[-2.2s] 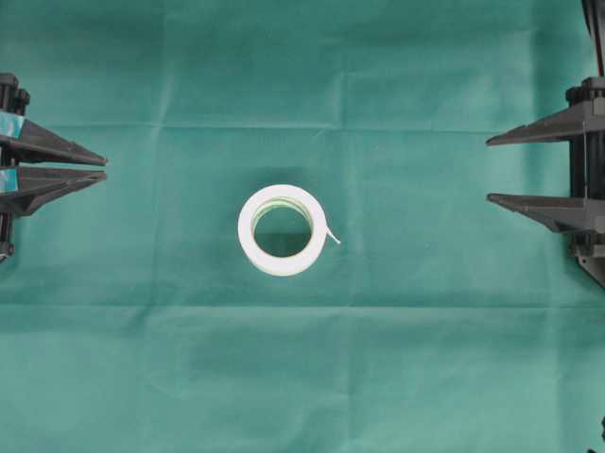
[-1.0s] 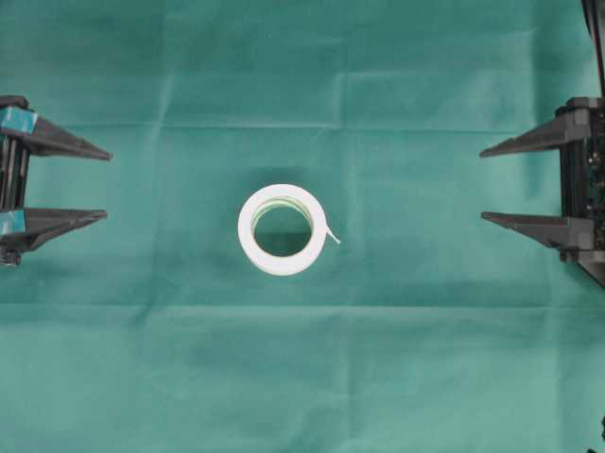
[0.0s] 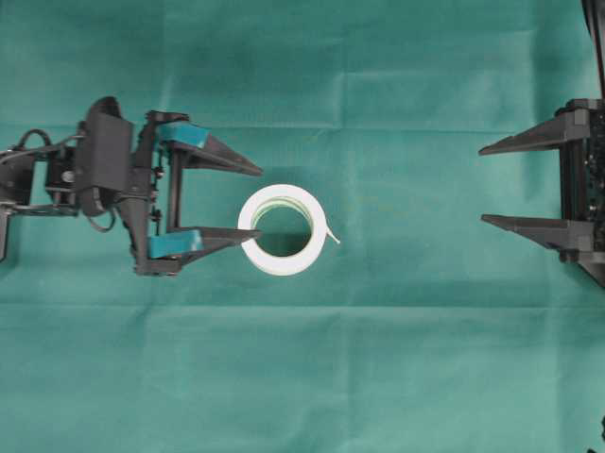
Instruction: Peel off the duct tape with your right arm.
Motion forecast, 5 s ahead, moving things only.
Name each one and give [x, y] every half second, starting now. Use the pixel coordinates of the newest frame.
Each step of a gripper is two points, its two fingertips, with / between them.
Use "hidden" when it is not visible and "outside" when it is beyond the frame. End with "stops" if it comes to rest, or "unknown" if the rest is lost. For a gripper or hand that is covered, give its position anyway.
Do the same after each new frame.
white duct tape roll: [283, 230] [283, 230] [283, 230] [283, 230] [283, 230] [283, 230] [283, 230] [283, 230] [278, 227] [269, 220] [270, 215]
robot's left gripper: [261, 168]/[257, 245] [271, 183]/[266, 255] [264, 204]/[252, 273] [272, 218]/[255, 285] [271, 233]/[253, 297] [274, 240]/[254, 299] [280, 243]/[261, 301] [283, 242]/[265, 299] [276, 256]/[271, 271] [269, 260]/[264, 273] [280, 252]/[274, 267]

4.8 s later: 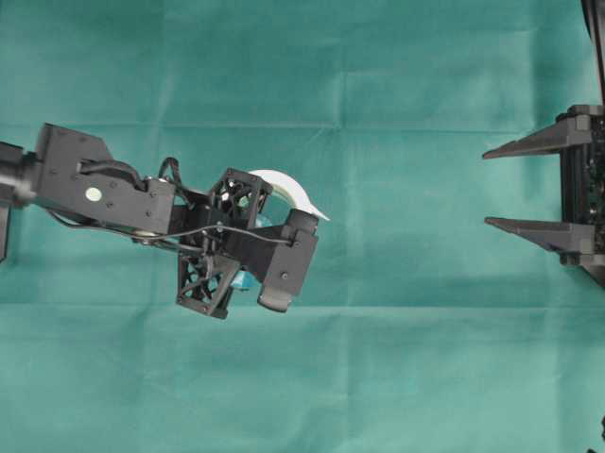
white duct tape roll: [266, 218] [277, 209] [282, 205] [282, 208] [282, 210] [282, 211] [281, 212] [279, 214] [279, 223] [280, 223] [279, 231]
robot's left gripper: [273, 256]/[267, 270] [284, 249]/[279, 265] [292, 247]/[286, 263] [291, 252]/[285, 268] [291, 253]/[285, 269] [291, 253]/[285, 269] [291, 256]/[284, 272] [290, 258]/[284, 274] [289, 269]/[282, 285] [288, 270]/[281, 286] [287, 279]/[280, 295]
robot's right gripper: [490, 229]/[483, 155] [483, 231]/[476, 158] [450, 235]/[444, 164] [379, 239]/[374, 170] [345, 242]/[341, 174] [344, 242]/[340, 174] [334, 224]/[332, 192] [333, 212]/[333, 206] [335, 207]/[335, 206] stops

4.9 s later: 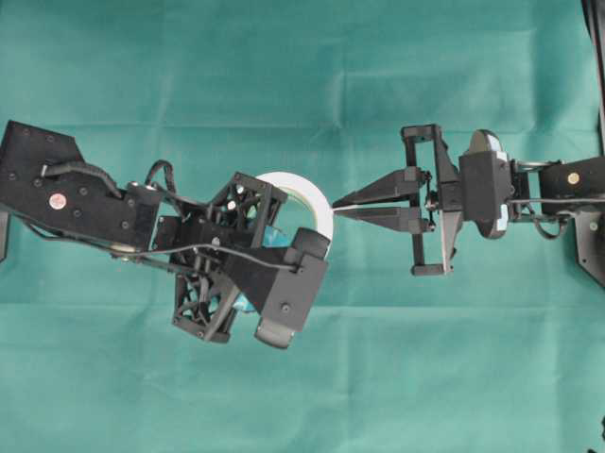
white duct tape roll: [280, 226] [277, 254] [274, 270] [280, 277] [290, 284] [313, 297] [341, 308] [345, 301] [339, 307] [327, 321] [328, 306]
robot's left gripper: [287, 276]/[280, 292] [279, 304]/[271, 320] [274, 323]/[265, 338] [276, 333]/[266, 349] [286, 337]/[276, 352] [304, 347]/[293, 361] [331, 360]/[319, 374] [337, 361]/[326, 377] [325, 355]/[314, 372] [316, 370]/[305, 387] [318, 356]/[307, 373]
robot's right gripper: [337, 208]/[337, 207] [338, 207]/[338, 206] [339, 203]/[339, 203] [338, 193]/[338, 192] [329, 180]/[329, 179] [322, 176]/[322, 175] [321, 174]/[321, 173] [322, 174]/[322, 173] [322, 174]/[322, 173] [327, 164]/[327, 163] [329, 177]/[330, 162]

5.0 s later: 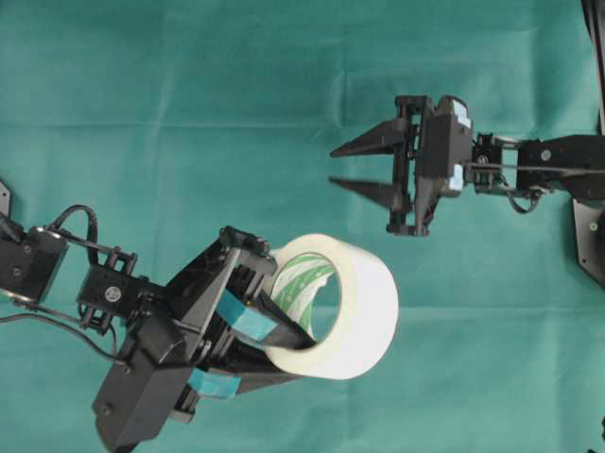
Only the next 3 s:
white duct tape roll: [328, 307] [331, 284] [332, 274] [331, 267] [332, 267] [331, 267] [334, 254]
robot's left gripper: [318, 356]/[307, 374] [322, 330]/[312, 347] [323, 326]/[313, 343] [324, 314]/[315, 332] stops
robot's right gripper: [329, 176]/[330, 162] [331, 227]/[329, 188] [314, 244]/[311, 204] [314, 252]/[309, 212] [297, 254]/[293, 215] [287, 234]/[287, 233] [287, 233]/[287, 233]

